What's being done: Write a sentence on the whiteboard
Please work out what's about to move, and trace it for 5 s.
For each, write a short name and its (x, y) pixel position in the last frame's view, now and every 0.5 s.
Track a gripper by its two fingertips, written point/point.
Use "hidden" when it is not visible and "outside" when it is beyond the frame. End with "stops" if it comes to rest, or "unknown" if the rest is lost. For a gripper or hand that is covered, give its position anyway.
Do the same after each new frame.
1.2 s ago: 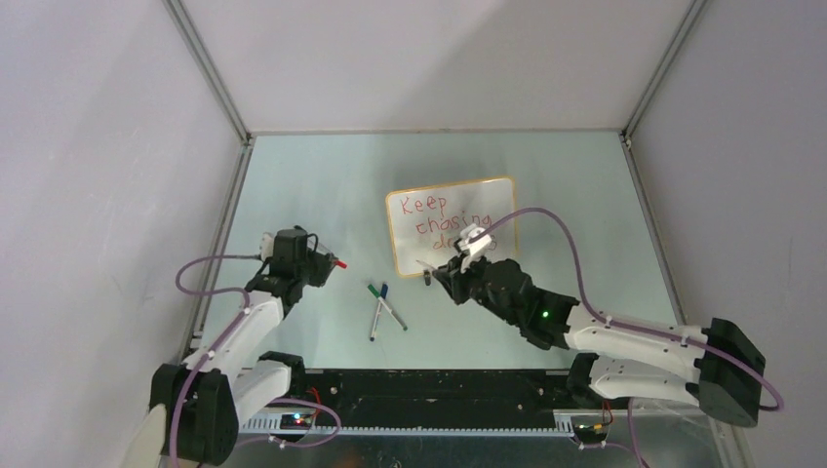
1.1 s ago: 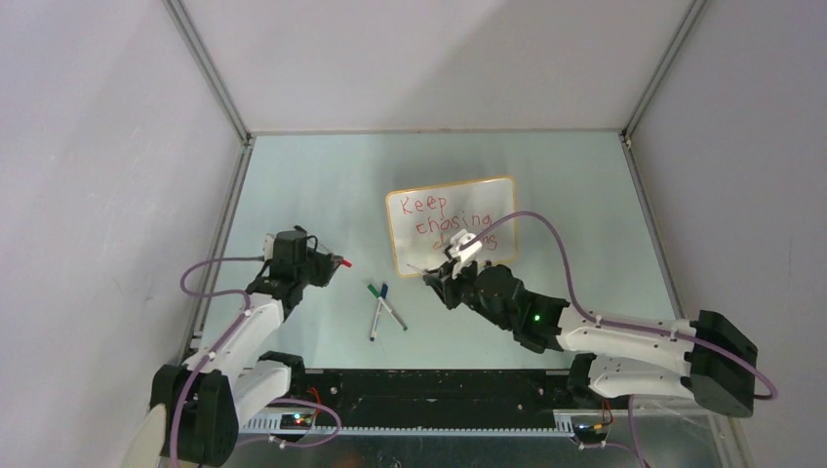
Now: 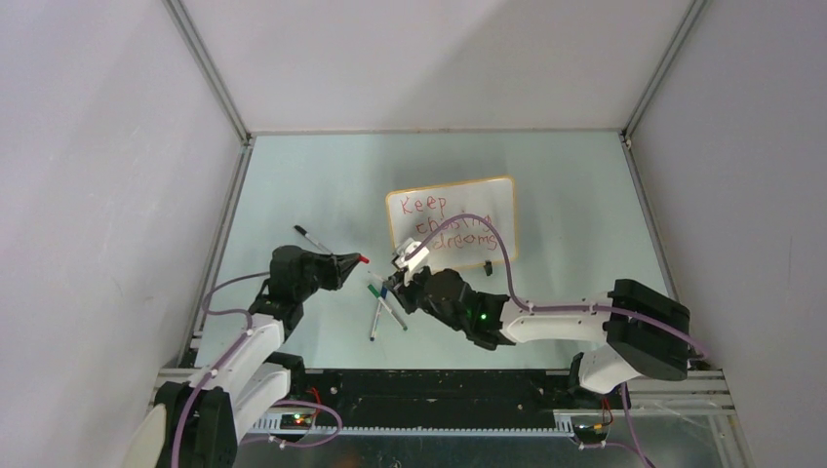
red marker cap: (363, 259) (364, 259) (367, 257) (368, 259) (368, 260) (371, 260) (376, 263) (379, 261) (371, 259) (349, 266) (349, 269)
white marker with red ink: (384, 281) (386, 275) (388, 275) (389, 276) (390, 276) (389, 274) (391, 275) (391, 275) (384, 275) (365, 281) (362, 287)
robot's left gripper: (357, 256)/(357, 256) (359, 255)/(359, 255) (361, 254)/(361, 254) (363, 257)/(363, 257) (363, 257)/(363, 257) (365, 257)/(365, 257) (373, 260)/(373, 260) (381, 256)/(381, 256) (373, 251)/(373, 251) (338, 261)/(338, 261) (327, 271)/(341, 257)
robot's right gripper: (386, 281)/(387, 279) (387, 274)/(389, 272) (389, 273)/(391, 271) (389, 272)/(391, 271) (390, 272)/(392, 270) (391, 271)/(393, 270) (390, 271)/(392, 269) (390, 267)/(392, 265) (380, 271)/(397, 257) (391, 272)/(416, 253) (411, 272)/(443, 251)

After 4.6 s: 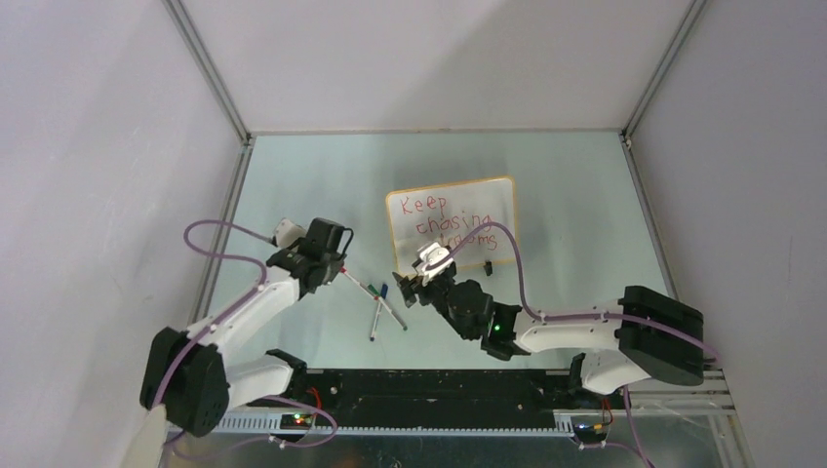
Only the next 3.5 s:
robot's left gripper: (335, 263)/(335, 263) (321, 268)/(344, 246) (307, 238)/(339, 222) (286, 232)/(321, 226) (275, 229)/(308, 221) (275, 217)/(310, 209) (263, 221)/(302, 211) (258, 231)/(294, 222)
robot's right gripper: (394, 271)/(419, 252) (428, 263)/(461, 245) (540, 225)/(576, 231) (558, 246)/(592, 255) (550, 232)/(584, 238) stops

